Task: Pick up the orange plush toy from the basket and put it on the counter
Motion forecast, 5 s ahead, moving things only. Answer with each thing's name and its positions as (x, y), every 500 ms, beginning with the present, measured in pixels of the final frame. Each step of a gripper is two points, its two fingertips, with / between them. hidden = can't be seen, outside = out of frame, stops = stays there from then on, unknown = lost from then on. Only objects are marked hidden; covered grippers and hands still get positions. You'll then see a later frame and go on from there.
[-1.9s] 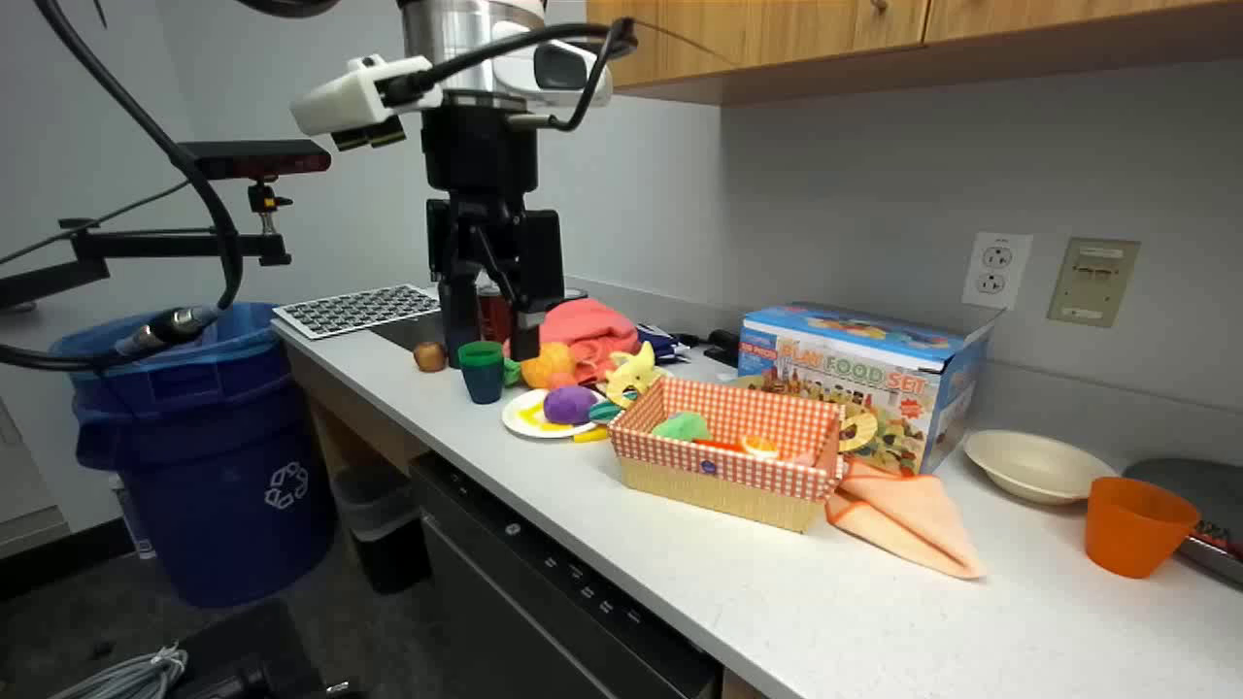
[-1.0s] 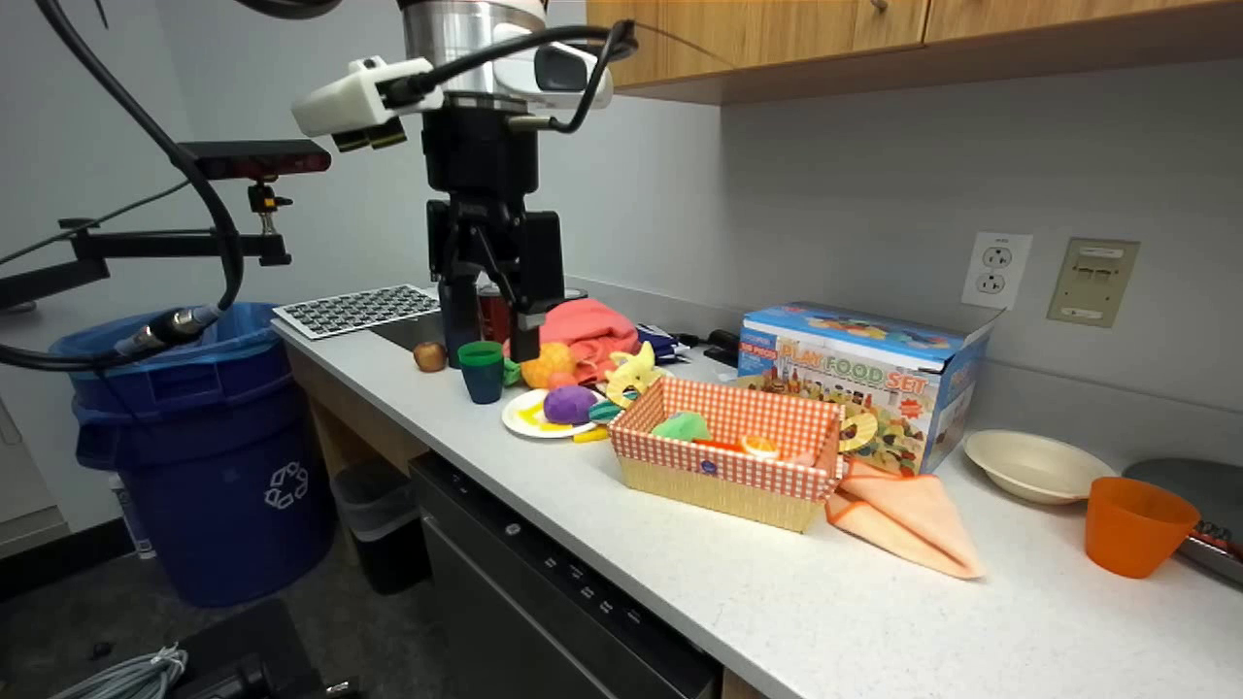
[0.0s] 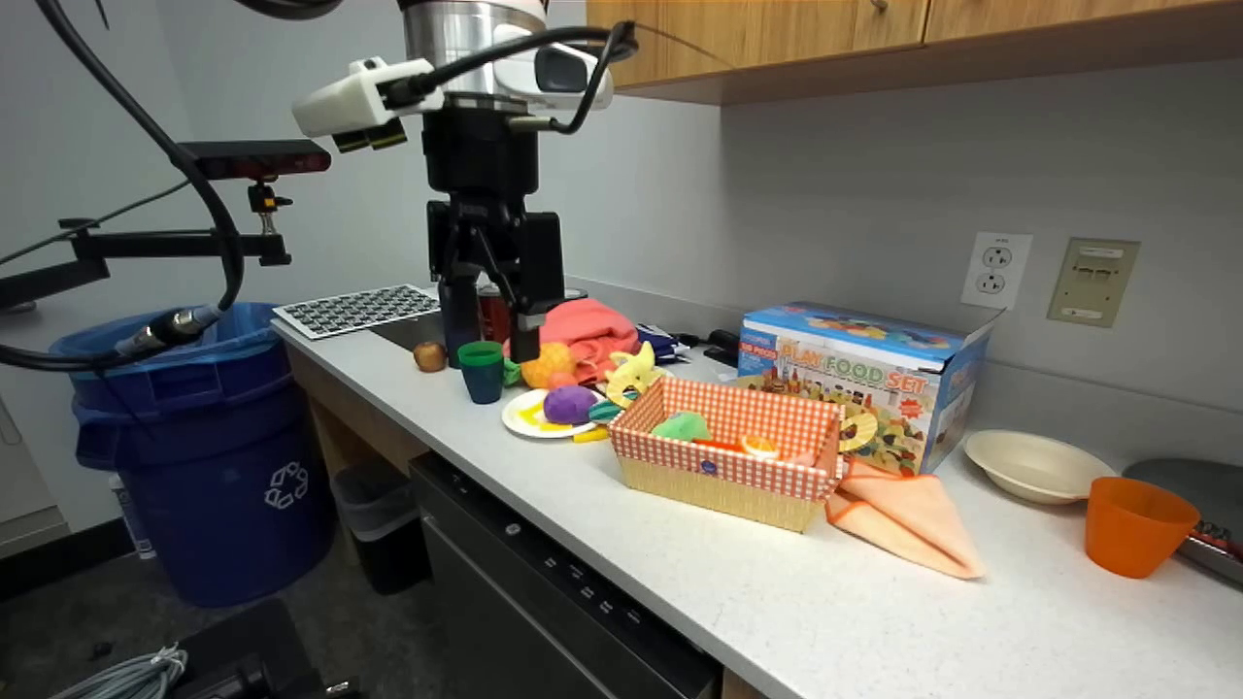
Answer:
gripper: (525, 359)/(469, 333) (525, 359)/(469, 333) (525, 359)/(469, 333) (523, 362)/(467, 336) (523, 362)/(468, 336) (523, 363)/(467, 336) (523, 363)/(467, 336) (522, 363)/(467, 336) (522, 363)/(467, 336) (566, 292)/(505, 276) (579, 291)/(518, 277)

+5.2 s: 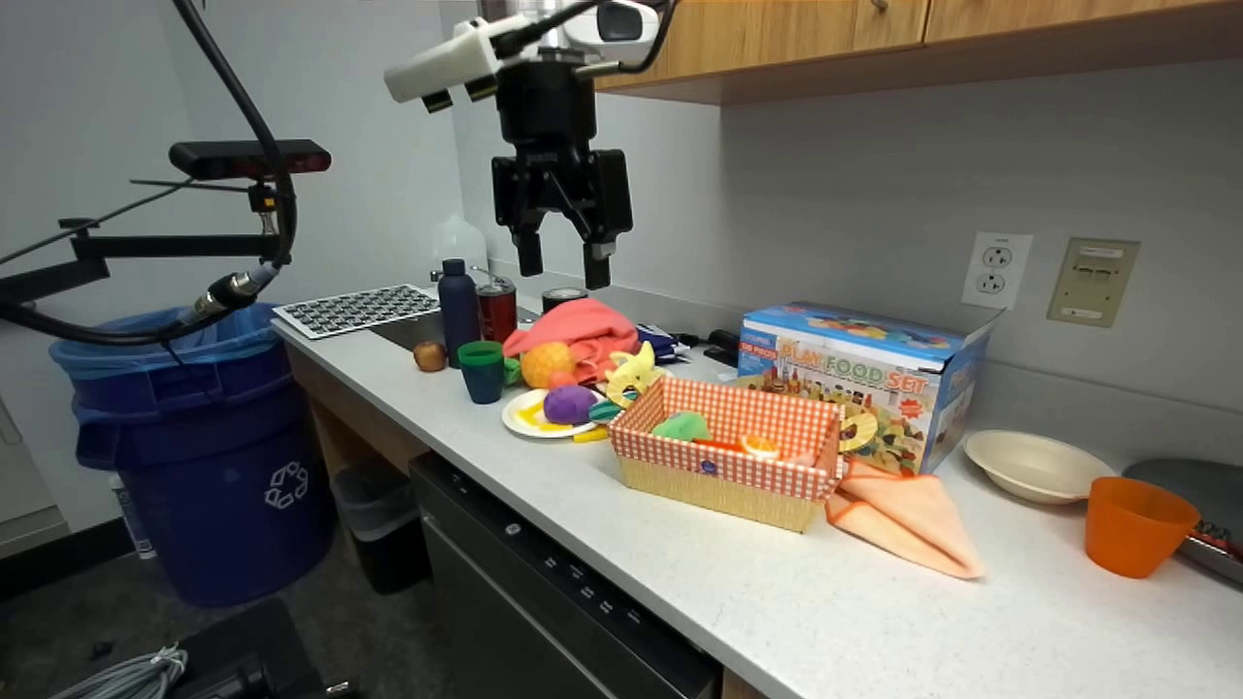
gripper: (597, 287)/(536, 276) (653, 302)/(594, 291) (668, 312)/(610, 300) (680, 322)/(622, 309) (744, 372)/(688, 354) (770, 420)/(715, 399) (792, 448)/(737, 426) (790, 462)/(749, 444) (782, 437)/(773, 433) (789, 393)/(787, 392) (789, 418)/(752, 405)

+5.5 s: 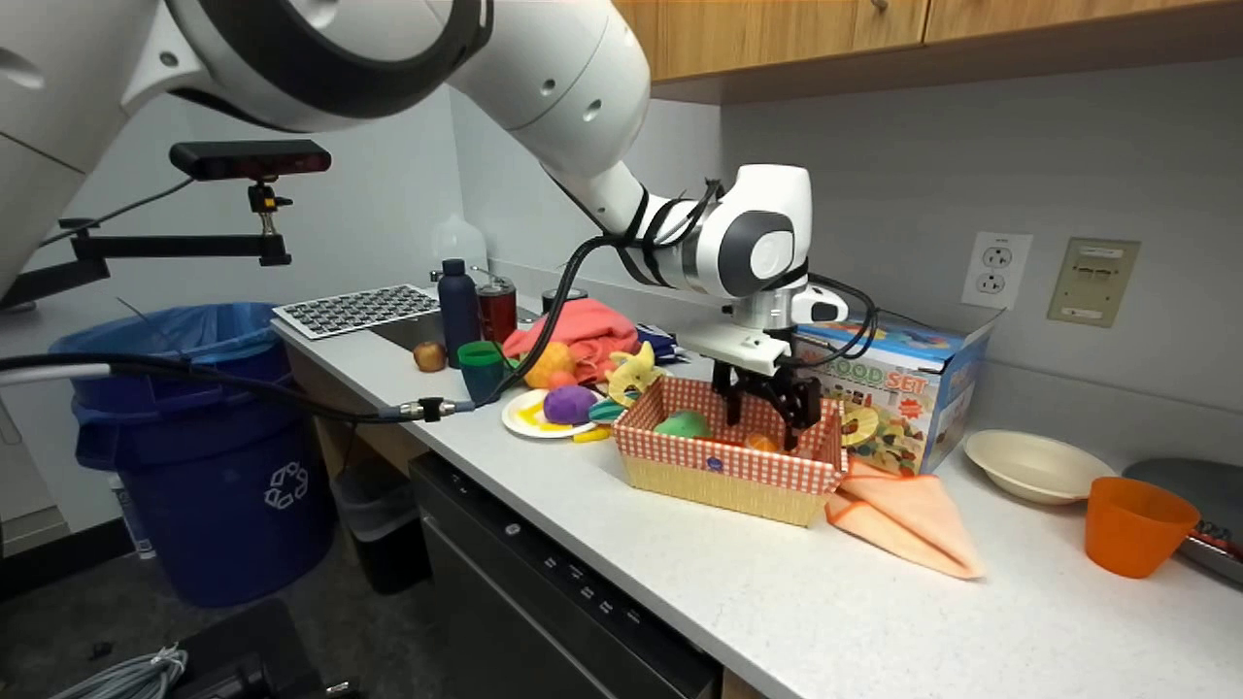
orange plush toy: (761, 449) (756, 445) (752, 441) (758, 393) (699, 356) (630, 336) (590, 337) (594, 330) (597, 343) (605, 380) (600, 386)
gripper: (789, 449)/(736, 427) (783, 457)/(735, 434) (765, 461)/(745, 450) (774, 413)/(763, 407) (734, 351)/(723, 344) (636, 353)/(626, 346) (602, 351)/(591, 345) (609, 343)/(599, 337) (609, 346)/(590, 334) (625, 340)/(583, 316) (639, 330)/(595, 306)

